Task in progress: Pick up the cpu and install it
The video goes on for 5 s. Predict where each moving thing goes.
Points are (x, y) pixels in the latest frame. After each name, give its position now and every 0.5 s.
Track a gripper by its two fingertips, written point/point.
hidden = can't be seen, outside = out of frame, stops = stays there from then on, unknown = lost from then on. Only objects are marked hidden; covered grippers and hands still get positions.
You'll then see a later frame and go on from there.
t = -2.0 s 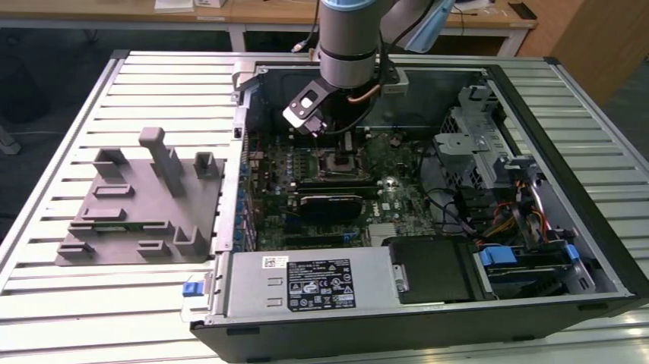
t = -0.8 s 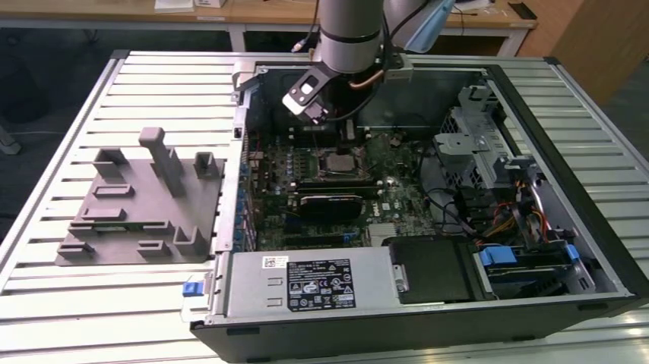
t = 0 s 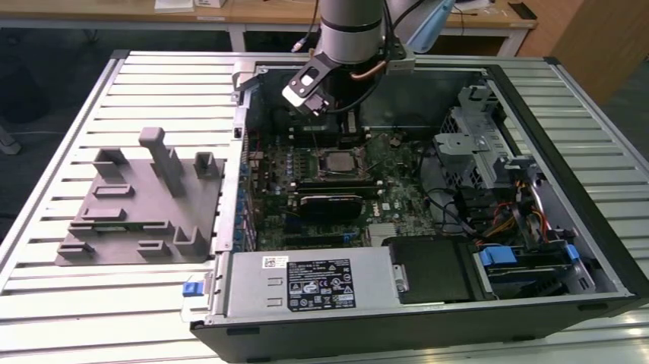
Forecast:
gripper: (344, 151)/(344, 151) (344, 151)/(344, 151) (344, 151)/(344, 151) (344, 149)/(344, 149) (345, 147)/(345, 146) (345, 145)/(345, 145) (345, 145)/(345, 144) (347, 145)/(347, 144) (351, 145)/(351, 144) (354, 145)/(354, 144) (357, 145)/(357, 144)

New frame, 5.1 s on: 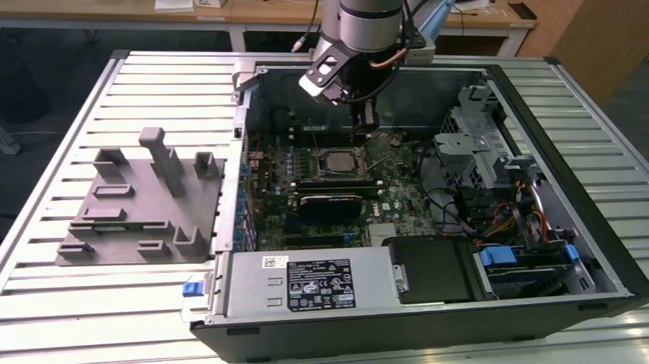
gripper: (357, 145)/(357, 144) (360, 144)/(360, 144) (362, 144)/(362, 144) (364, 144)/(364, 144) (367, 144)/(366, 144) (369, 144)/(369, 144) (372, 144)/(371, 144) stops

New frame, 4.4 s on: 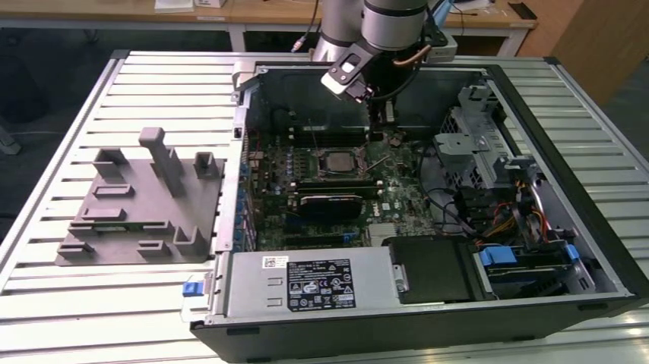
gripper: (374, 143)/(374, 143) (375, 143)/(375, 143) (378, 143)/(378, 143) (380, 143)/(380, 143) (383, 143)/(383, 143) (385, 143)/(385, 142) (388, 143)/(388, 142) (391, 143)/(391, 142) (394, 143)/(394, 142) stops

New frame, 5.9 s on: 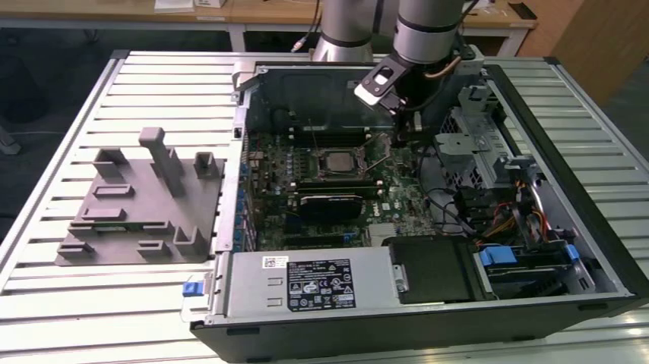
metal cpu socket cover: (374, 153) (374, 153) (373, 152) (372, 152) (369, 151) (366, 150) (363, 149) (358, 149) (352, 152) (343, 159) (341, 161)
gripper: (397, 150)/(397, 149) (397, 150)/(397, 150) (396, 150)/(396, 150) (392, 150)/(392, 150) (387, 150)/(387, 150) (382, 150)/(382, 150) (377, 150)/(377, 150) (371, 151)/(371, 150) (366, 151)/(365, 150) (359, 151)/(359, 150) (354, 151)/(354, 151)

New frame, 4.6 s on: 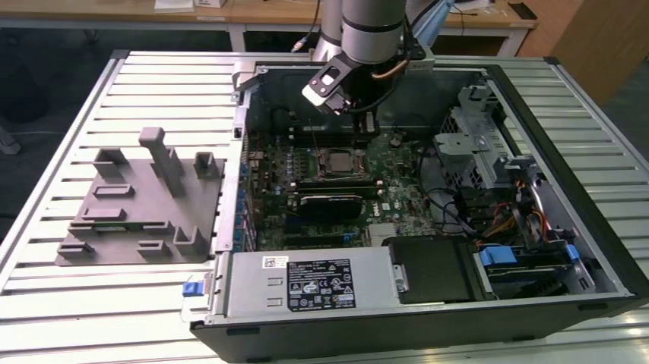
gripper: (358, 151)/(358, 151) (353, 151)/(353, 151) (350, 151)/(350, 151) (347, 151)/(347, 151) (343, 153)/(343, 152) stops

